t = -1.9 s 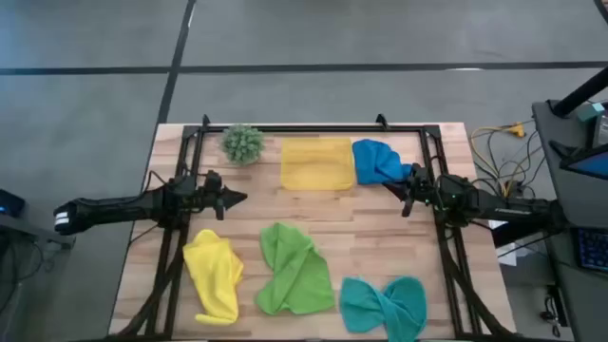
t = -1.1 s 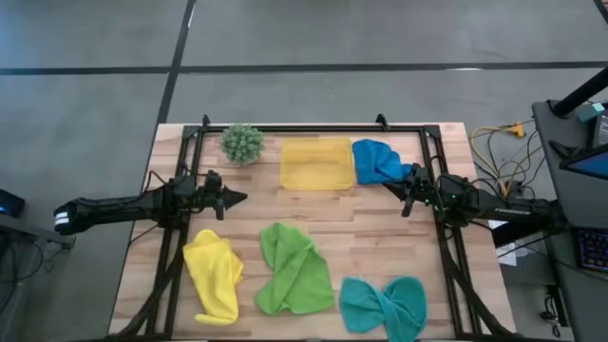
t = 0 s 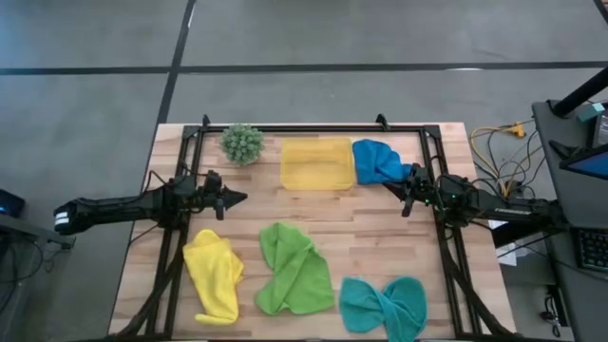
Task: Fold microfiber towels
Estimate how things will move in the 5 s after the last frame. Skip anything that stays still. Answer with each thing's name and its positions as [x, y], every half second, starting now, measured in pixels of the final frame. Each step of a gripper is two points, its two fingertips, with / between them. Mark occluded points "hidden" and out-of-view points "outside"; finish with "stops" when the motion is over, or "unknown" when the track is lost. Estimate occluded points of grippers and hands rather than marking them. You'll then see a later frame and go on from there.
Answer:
robot's left gripper: [248, 199]/[248, 199] [248, 199]/[248, 199] [249, 191]/[249, 191] [167, 136]/[167, 136] [206, 159]/[206, 159] [212, 208]/[212, 208] [242, 280]/[242, 280] [246, 291]/[246, 291] [246, 282]/[246, 282] [246, 281]/[246, 281] [252, 271]/[252, 271]
robot's right gripper: [382, 183]/[382, 183] [382, 182]/[382, 182] [414, 151]/[414, 151] [460, 123]/[460, 123] [389, 132]/[389, 132] [336, 228]/[336, 228] [345, 279]/[345, 279] [337, 331]/[333, 322] [326, 316]/[323, 307] [333, 305]/[331, 300] [327, 301]/[327, 301]

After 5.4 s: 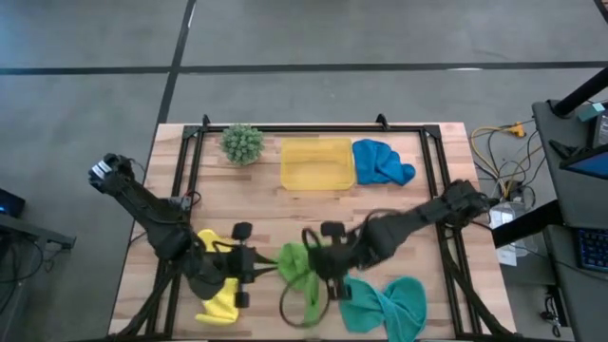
green microfiber towel: [301, 275] [302, 257] [303, 248] [304, 249] [309, 254] [306, 256] [301, 255] [287, 247] [275, 236] [296, 245] [305, 248]
robot's left gripper: [280, 262]/[280, 265] [302, 244]/[305, 260] [304, 222]/[311, 235] [316, 238]/[320, 251] [312, 257]/[315, 270] [292, 271]/[294, 284] [281, 275]/[281, 276] [263, 257]/[263, 257] [256, 240]/[256, 240] [280, 264]/[280, 265] [285, 269]/[285, 276]
robot's right gripper: [320, 265]/[320, 265] [315, 231]/[315, 231] [313, 220]/[313, 220] [313, 219]/[313, 219] [317, 208]/[317, 208] [320, 205]/[320, 205] [320, 202]/[320, 202] stops

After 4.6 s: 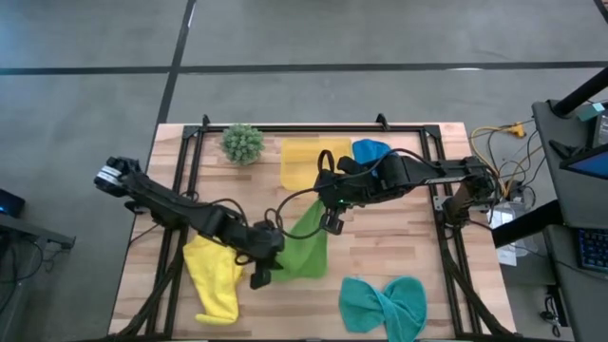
green microfiber towel: [301, 248] [306, 248] [308, 249] [302, 248] [300, 243] [312, 237] [327, 231] [339, 228] [336, 235] [334, 243] [332, 249]
robot's left gripper: [283, 265]/[283, 269] [288, 270]/[288, 277] [301, 247]/[301, 253] [318, 231]/[319, 236] [312, 213]/[315, 218] [318, 218]/[320, 223] [316, 199]/[321, 208] [317, 205]/[319, 216] [307, 245]/[309, 255] [305, 235]/[311, 244] [304, 237]/[309, 247]
robot's right gripper: [321, 199]/[321, 199] [322, 199]/[322, 199] [332, 205]/[332, 205] [318, 214]/[318, 214] [321, 217]/[321, 217] [322, 215]/[322, 215] [325, 221]/[325, 221] [332, 226]/[332, 226] [327, 214]/[327, 214] stops

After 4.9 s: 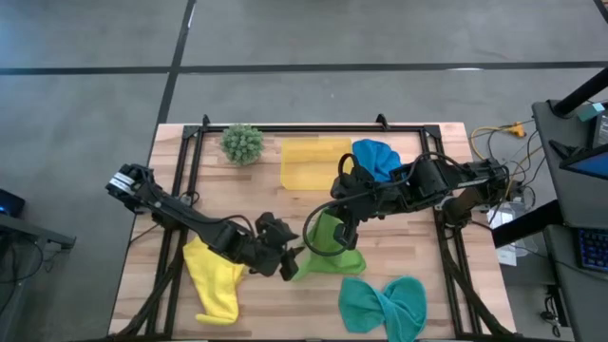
green microfiber towel: [332, 249] [332, 249] [323, 247] [305, 201] [296, 160] [297, 197] [300, 253] [303, 309] [306, 300] [306, 294] [306, 278]
robot's left gripper: [300, 237]/[305, 246] [303, 238]/[308, 246] [287, 233]/[287, 233] [244, 179]/[244, 179] [243, 127]/[243, 127] [238, 218]/[238, 218] [247, 290]/[247, 290] [249, 275]/[249, 275] [256, 267]/[256, 267] [261, 267]/[261, 267] [274, 228]/[274, 228]
robot's right gripper: [326, 211]/[326, 211] [326, 211]/[326, 211] [335, 211]/[335, 211] [350, 164]/[350, 164] [350, 126]/[350, 126] [353, 219]/[353, 219] [349, 286]/[349, 286] [360, 271]/[360, 271] [354, 264]/[354, 264] [342, 274]/[342, 274] [343, 229]/[343, 229]

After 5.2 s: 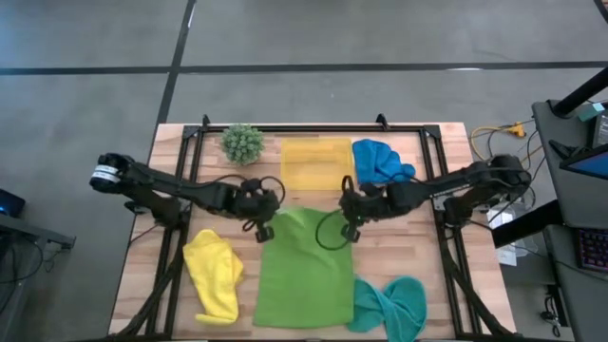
green microfiber towel: [306, 269] [303, 256] [303, 253] stops
teal microfiber towel: [385, 306] [385, 306] [385, 306] [385, 306] [385, 306] [394, 303] [412, 296] [419, 289] stops
robot's left gripper: [274, 211]/[274, 211] [273, 200]/[273, 200] [267, 194]/[267, 195] [265, 193]/[269, 201] [273, 218]/[276, 226] [280, 232]/[282, 240] [279, 238]/[281, 246] [273, 258]/[272, 265] [264, 297]/[262, 305] stops
robot's right gripper: [345, 213]/[345, 213] [345, 200]/[345, 200] [346, 192]/[347, 192] [344, 197]/[347, 192] [364, 292]/[364, 290] [360, 308]/[360, 308] [396, 278]/[396, 277] [365, 284]/[365, 282] [343, 311]/[342, 301] [339, 319]/[337, 307] [338, 310]/[338, 299]

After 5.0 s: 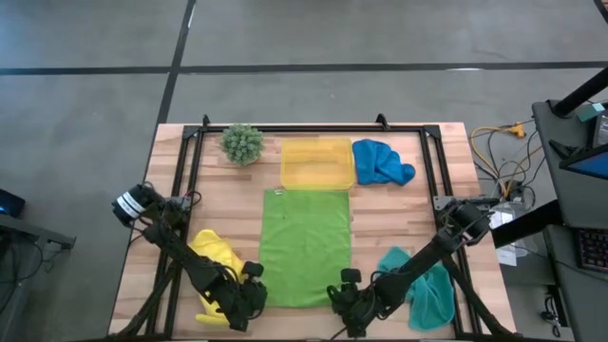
green microfiber towel: [304, 250] [303, 250] [303, 251] [306, 256] [311, 261] [311, 259] [312, 252] [313, 247] [313, 244] [313, 239] [312, 237]
robot's left gripper: [264, 298]/[263, 307] [263, 299]/[262, 303] [264, 304]/[264, 304] [264, 307]/[264, 307] [265, 309]/[265, 309] [266, 304]/[266, 304] [269, 286]/[269, 286] [276, 273]/[276, 273] [274, 254]/[274, 254] [274, 239]/[274, 239] [278, 224]/[278, 224]
robot's right gripper: [338, 310]/[338, 299] [340, 303]/[340, 298] [342, 304]/[342, 304] [341, 315]/[341, 315] [344, 323]/[344, 323] [348, 319]/[348, 319] [347, 301]/[347, 301] [352, 278]/[352, 278] [348, 264]/[348, 264] [344, 246]/[344, 246] [346, 234]/[346, 234]

